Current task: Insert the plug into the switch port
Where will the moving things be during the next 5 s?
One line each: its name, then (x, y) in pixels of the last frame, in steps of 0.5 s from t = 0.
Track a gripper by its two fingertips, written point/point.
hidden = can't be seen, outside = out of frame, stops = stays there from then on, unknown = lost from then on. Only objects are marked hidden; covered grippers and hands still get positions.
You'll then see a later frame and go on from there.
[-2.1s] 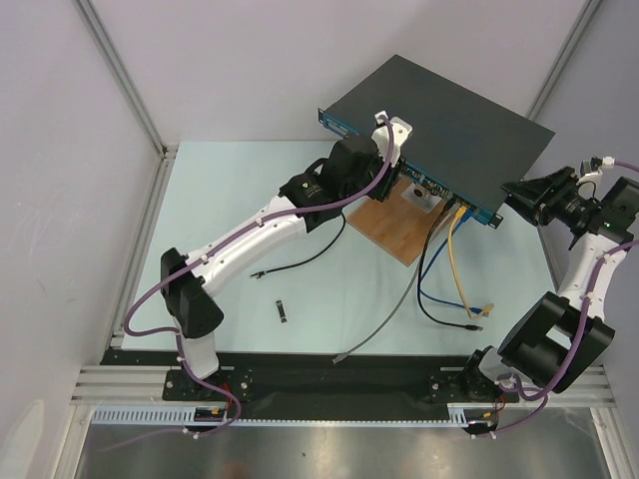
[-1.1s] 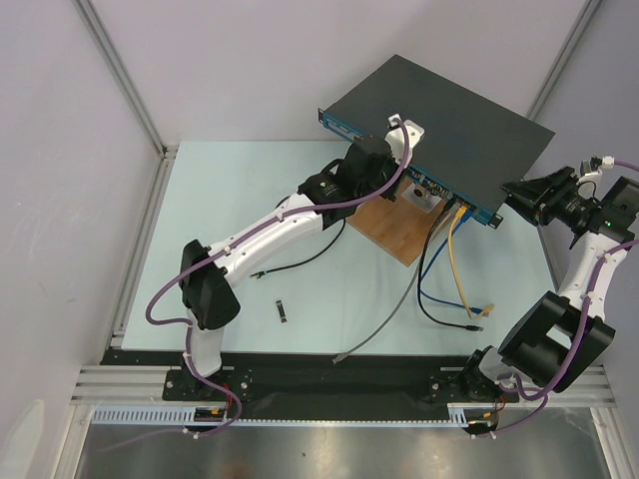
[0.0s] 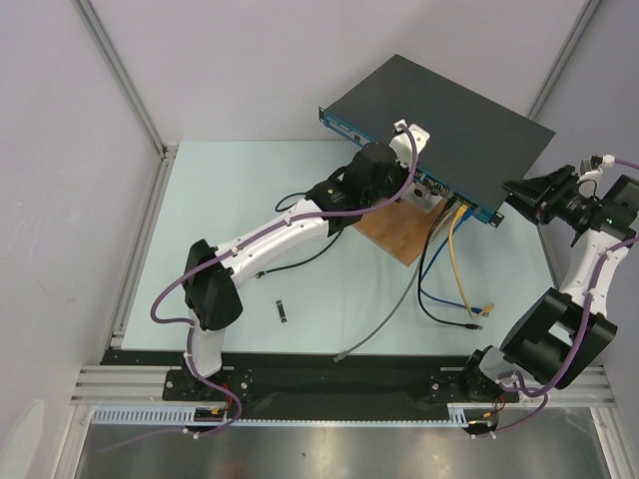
small metal transceiver plug: (282, 311) (282, 311) (282, 311) (282, 311) hidden hidden hidden (338, 257) (374, 203) (382, 194) (387, 192)
robot's left gripper: (404, 171)/(404, 171) (399, 172)/(403, 175) (356, 182)/(367, 199) (308, 271)/(304, 297) (288, 309)/(273, 328) (294, 303)/(279, 316) (283, 306)/(280, 308) (332, 258)/(332, 260) (367, 206)/(368, 207) (373, 199)/(374, 200) (383, 196)/(384, 197)
robot's right gripper: (504, 185)/(505, 196) (504, 185)/(504, 197) (504, 185)/(505, 197) (519, 179)/(532, 195) (531, 178)/(551, 189) (528, 181)/(550, 190) (529, 177)/(551, 187) (524, 148)/(546, 158) (433, 163)/(449, 168) (396, 186)/(408, 189) (389, 189)/(398, 191)

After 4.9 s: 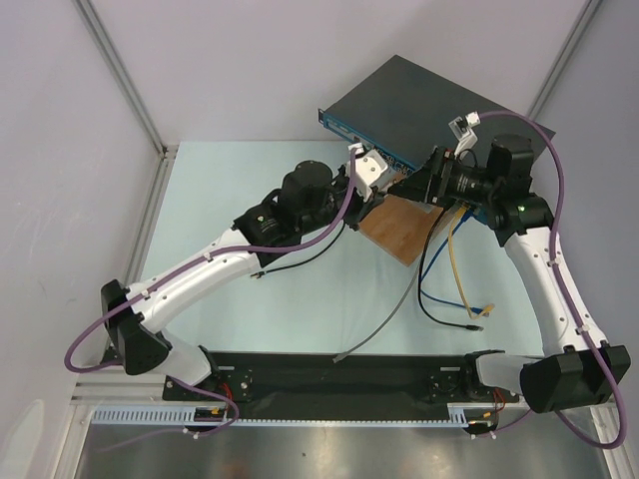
small metal transceiver plug: (386, 192) (390, 193) (388, 197) (382, 199) (378, 203) (376, 204) (376, 204) (378, 202) (391, 196) (397, 196) (406, 192)
robot's left gripper: (381, 196)/(382, 198) (388, 200)/(389, 201) (373, 203)/(381, 215) (364, 203)/(374, 220) (367, 195)/(377, 211) (370, 196)/(380, 212) (371, 201)/(377, 209) (374, 206)/(374, 206) (384, 203)/(384, 203) (389, 210)/(389, 210) (399, 204)/(399, 204)
robot's right gripper: (389, 189)/(399, 191) (391, 191)/(393, 191) (390, 191)/(390, 191) (382, 194)/(382, 194) (378, 198)/(378, 198) (376, 198)/(376, 198) (376, 198)/(376, 198) (376, 197)/(377, 198) (426, 148)/(436, 156) (517, 151)/(532, 170) (504, 181)/(515, 202)

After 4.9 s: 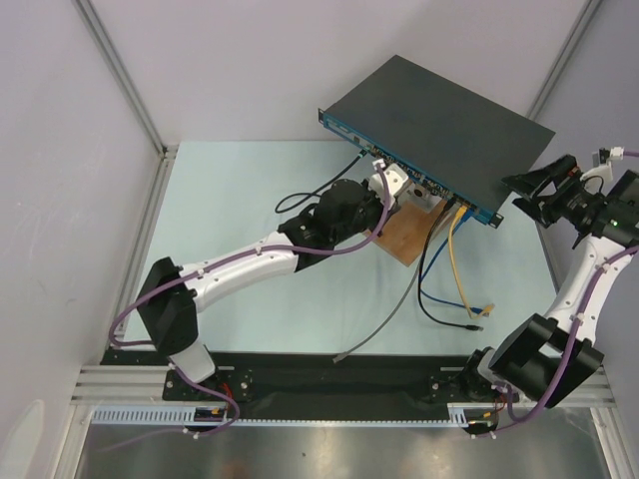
small metal transceiver plug: (406, 192) hidden hidden hidden hidden hidden (410, 175) stops
robot's left gripper: (398, 205)/(398, 205) (404, 196)/(404, 196) (401, 189)/(401, 189) (400, 187)/(400, 187) (407, 182)/(407, 182) (405, 175)/(411, 179) (390, 178)/(398, 184) (398, 182)/(399, 182) (404, 178)/(405, 179) (407, 175)/(408, 176) (407, 172)/(408, 173)
robot's right gripper: (505, 179)/(516, 200) (495, 187)/(498, 201) stops

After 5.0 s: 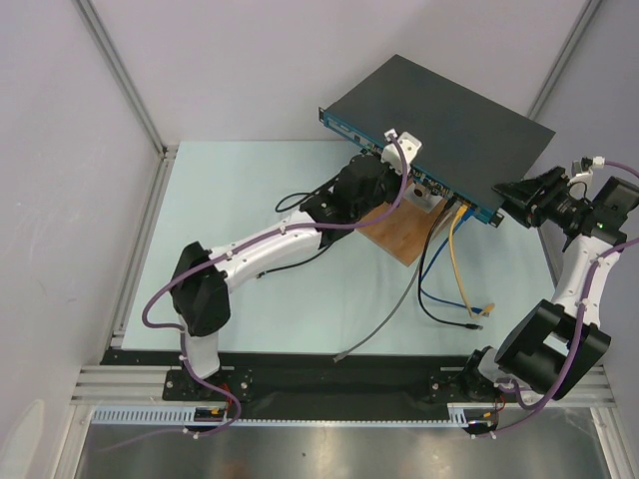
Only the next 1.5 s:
robot's left gripper: (407, 172)/(409, 173) (405, 171)/(409, 174) (380, 178)/(389, 185) (319, 180)/(345, 197)
robot's right gripper: (495, 188)/(497, 200) (495, 187)/(497, 200) (495, 188)/(497, 201) (513, 182)/(525, 196)

